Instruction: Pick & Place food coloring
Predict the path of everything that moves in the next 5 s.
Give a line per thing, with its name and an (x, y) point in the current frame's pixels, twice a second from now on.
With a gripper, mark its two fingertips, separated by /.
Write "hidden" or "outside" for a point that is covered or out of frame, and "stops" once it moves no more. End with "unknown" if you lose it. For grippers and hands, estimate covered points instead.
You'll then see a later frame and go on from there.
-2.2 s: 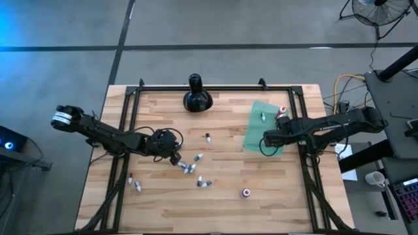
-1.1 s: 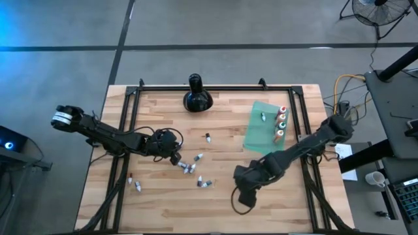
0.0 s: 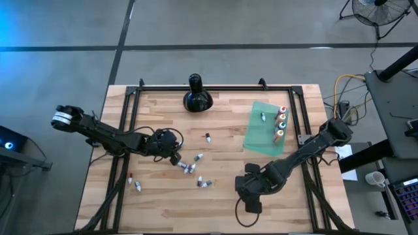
purple bottle with white cap: hidden hidden hidden hidden (275, 142) hidden hidden hidden hidden (278, 151) (278, 151)
robot's left gripper: (179, 144)/(181, 146) (179, 144)/(180, 146) (177, 144)/(179, 146) (178, 144)/(180, 146) (178, 145)/(180, 147) (178, 145)/(180, 147) (186, 144)/(188, 146) (199, 137)/(200, 140) (209, 135)/(208, 138) (210, 135)/(209, 137) (217, 133)/(216, 134)
robot's right gripper: (245, 197)/(245, 188) (247, 199)/(247, 190) (247, 194)/(247, 188) (247, 183)/(248, 179) (272, 145)/(276, 144) (278, 151)/(282, 150) (274, 155)/(283, 151) (268, 150)/(277, 146) (273, 157)/(280, 150) (277, 147)/(283, 141) (280, 143)/(286, 136)

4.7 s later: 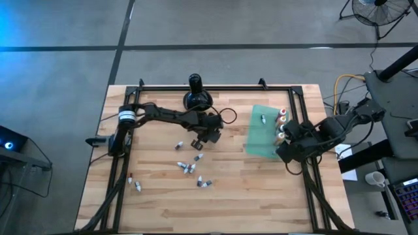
small dark dropper bottle: hidden hidden (259, 134) (259, 139) (258, 144) stops
robot's left gripper: (209, 135)/(208, 137) (233, 124)/(233, 126) (260, 134)/(259, 135) (258, 143)/(257, 145) (256, 142)/(256, 145) (257, 140)/(256, 144) (240, 133)/(240, 137) (190, 137)/(192, 140) (175, 141)/(177, 144) (177, 141)/(179, 144) (177, 145)/(179, 147)

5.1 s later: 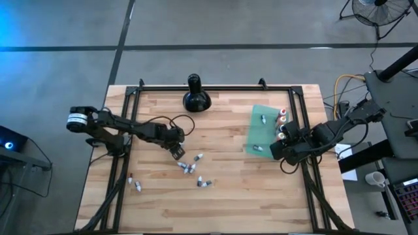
small red dropper bottle: hidden (195, 142) (235, 136) (244, 137) (253, 138) (263, 140) stops
robot's left gripper: (177, 145)/(179, 147) (195, 141)/(196, 143) (235, 135)/(236, 137) (255, 138)/(255, 139) (257, 136)/(258, 141) (239, 133)/(239, 139) (190, 143)/(191, 149) (187, 151)/(187, 156) (196, 155)/(196, 159) (213, 161)/(212, 165) (207, 157)/(208, 161)
robot's right gripper: (274, 145)/(281, 141) (274, 145)/(281, 141) (272, 139)/(279, 136) (273, 130)/(280, 128) (274, 135)/(280, 132) (260, 142)/(265, 138) (249, 153)/(255, 149) (233, 174)/(239, 170) (233, 177)/(238, 174) (240, 177)/(245, 172) (245, 167)/(251, 165)

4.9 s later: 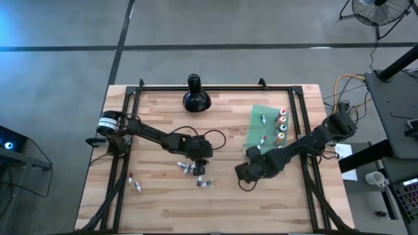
small teal dropper bottle: hidden hidden hidden hidden hidden hidden hidden hidden hidden (257, 161) (269, 165)
robot's left gripper: (208, 158)/(209, 162) (207, 155)/(208, 159) (204, 155)/(204, 159) (201, 156)/(202, 159) (201, 156)/(201, 159) (201, 156)/(201, 159) (200, 157)/(200, 160) stops
robot's right gripper: (245, 169)/(251, 166) (246, 162)/(252, 161) (245, 165)/(251, 164) (247, 160)/(254, 158) (248, 156)/(254, 153) (241, 164)/(245, 158) (248, 167)/(249, 160) (253, 162)/(253, 155) (250, 161)/(250, 155) (251, 160)/(251, 159) (252, 162)/(252, 162)

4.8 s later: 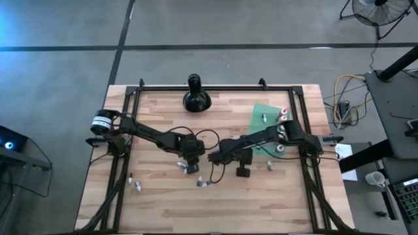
robot's left gripper: (197, 156)/(197, 160) (197, 157)/(198, 161) (197, 157)/(197, 161) (196, 157)/(196, 161) (196, 157)/(197, 161) (197, 157)/(197, 161) (197, 157)/(198, 161) (198, 157)/(198, 161) (195, 157)/(196, 161) (192, 155)/(192, 159) (176, 155)/(177, 158)
robot's right gripper: (252, 158)/(252, 158) (252, 175)/(255, 173) (265, 175)/(274, 174) (269, 170)/(278, 170) (268, 169)/(276, 167) (267, 167)/(272, 165) (256, 166)/(258, 165) (267, 133)/(270, 133) (264, 127)/(274, 126) (252, 131)/(262, 128) (249, 135)/(257, 131)

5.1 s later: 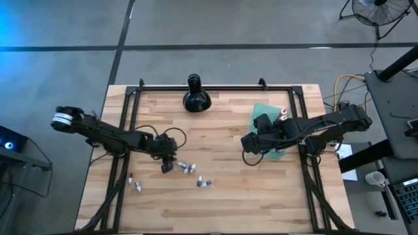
robot's left gripper: (176, 156)/(177, 159) (174, 162)/(174, 166) (162, 165)/(161, 169) (135, 172)/(137, 176) (129, 175)/(131, 178) (129, 178)/(132, 181) (133, 178)/(136, 181) (135, 176)/(136, 177) (162, 156)/(163, 157) (213, 128)/(213, 129) (253, 129)/(254, 131)
robot's right gripper: (249, 135)/(257, 131) (250, 139)/(257, 132) (246, 133)/(252, 125) (247, 127)/(253, 120) (245, 125)/(251, 118) (245, 125)/(251, 118) (245, 125)/(251, 118) (245, 125)/(251, 118) (246, 116)/(253, 109) (252, 115)/(260, 108) (260, 115)/(267, 109)

